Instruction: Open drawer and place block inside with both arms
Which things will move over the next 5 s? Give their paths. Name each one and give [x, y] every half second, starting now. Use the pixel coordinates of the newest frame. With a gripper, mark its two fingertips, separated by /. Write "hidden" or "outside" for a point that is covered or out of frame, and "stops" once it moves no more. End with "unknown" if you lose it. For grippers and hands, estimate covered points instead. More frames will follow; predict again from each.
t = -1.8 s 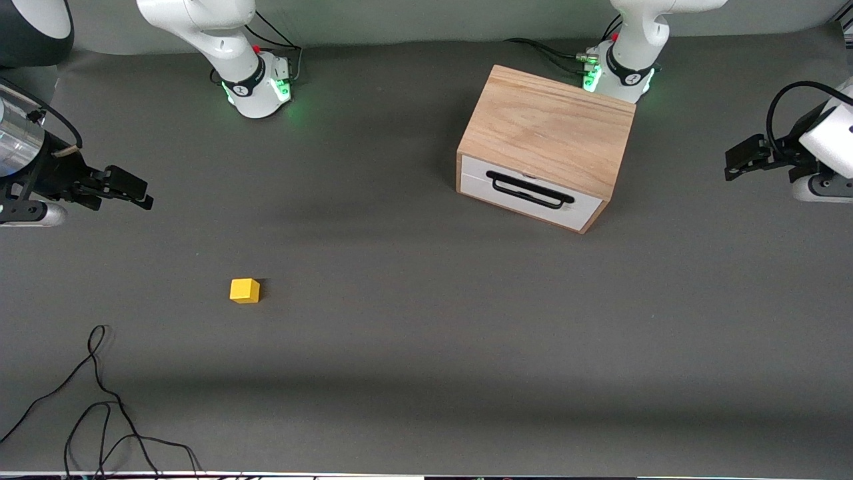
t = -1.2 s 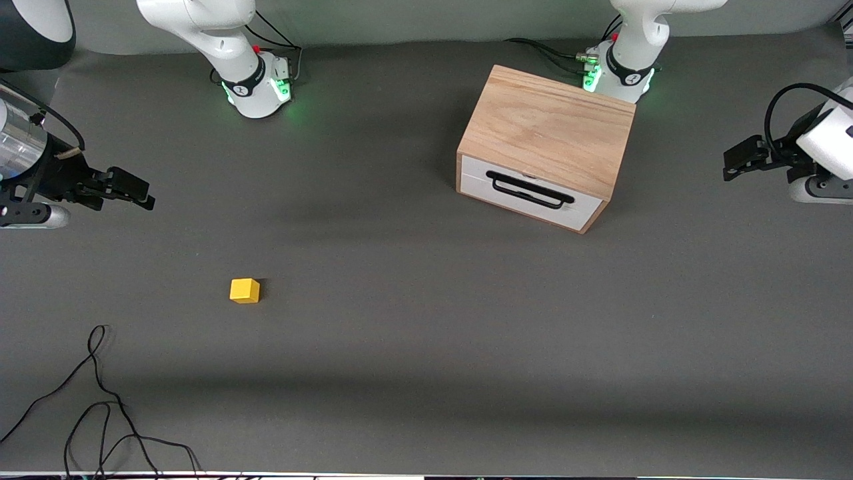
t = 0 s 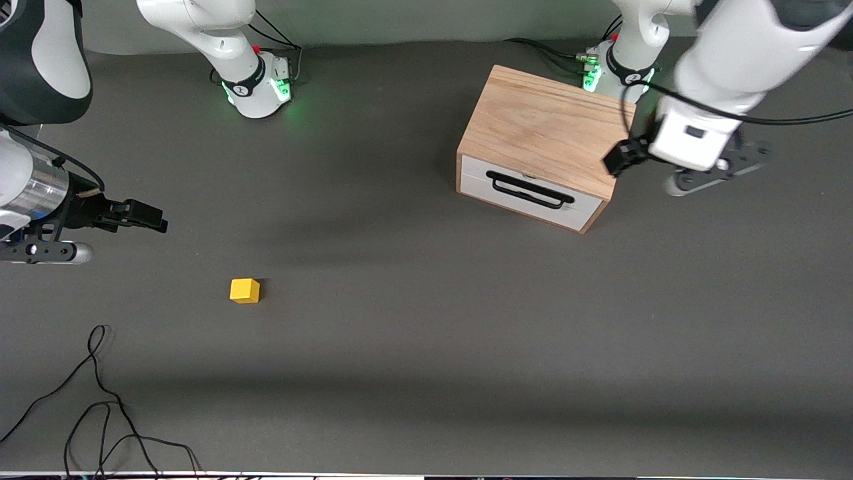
white-fronted wooden drawer: [541, 163] [541, 163] [541, 163] [541, 163] [541, 163] [541, 163] [541, 163] [541, 163] [540, 165] [536, 173] [531, 185]
robot's left gripper: [616, 173]/[667, 154] [528, 179]/[561, 145] [524, 182]/[546, 141] [523, 201]/[543, 161] [521, 231]/[538, 194] [518, 232]/[534, 196] [513, 227]/[528, 193] [513, 227]/[527, 193] [512, 234]/[527, 200] [506, 246]/[521, 211] [500, 262]/[515, 227]
robot's right gripper: [119, 227]/[164, 227] [98, 223]/[146, 224] [104, 221]/[151, 222] [106, 221]/[154, 222] [105, 222]/[153, 222] [105, 222]/[153, 223] [104, 225]/[152, 225] [111, 237]/[159, 238] [141, 261]/[185, 262] [179, 282]/[219, 282] [193, 284]/[231, 284]

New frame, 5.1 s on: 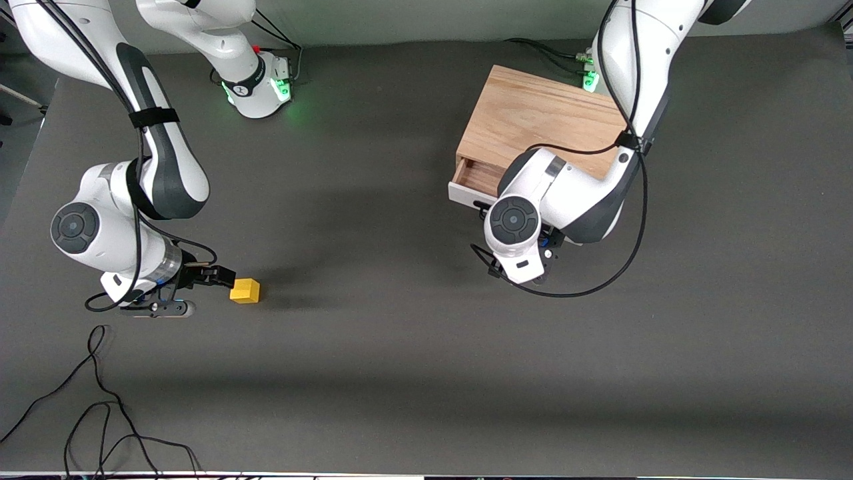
yellow block: [244, 291] [244, 291] [244, 291] [244, 291] [244, 291] [244, 291] [243, 290] [236, 288] [214, 283] [264, 255] [386, 214]
white-fronted wooden drawer: [530, 187] [526, 199] [523, 208] [519, 216] [516, 224] stops
robot's left gripper: [499, 264]/[514, 229] [493, 278]/[508, 243] [489, 289]/[504, 255] [483, 308]/[497, 273] [487, 311]/[502, 274] [547, 301]/[567, 259] [661, 250]/[699, 214] [720, 207]/[772, 189] [731, 177]/[790, 175] [732, 183]/[792, 182] [730, 191]/[788, 190]
robot's right gripper: [193, 284]/[231, 284] [196, 290]/[234, 290] [217, 295]/[251, 295] [224, 294]/[258, 294] [225, 295]/[256, 295] [227, 295]/[256, 295] [231, 295]/[254, 295] [233, 296]/[252, 295] [203, 289]/[227, 289] [240, 258]/[268, 261] [375, 209]/[402, 216]

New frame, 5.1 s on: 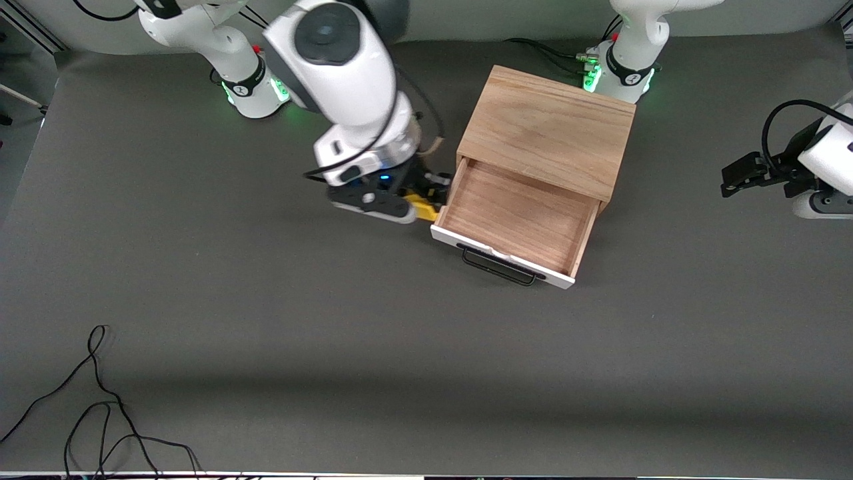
yellow block: [426, 201] [485, 204] [493, 207] stops
robot's right gripper: [408, 202]/[435, 208] [465, 209]/[489, 215] [477, 208]/[499, 215] [477, 211]/[498, 219] [481, 211]/[501, 219] [474, 206]/[508, 222] [475, 208]/[510, 224] [452, 212]/[492, 225] [391, 228]/[437, 239] [276, 240]/[323, 248] [153, 221]/[199, 224]

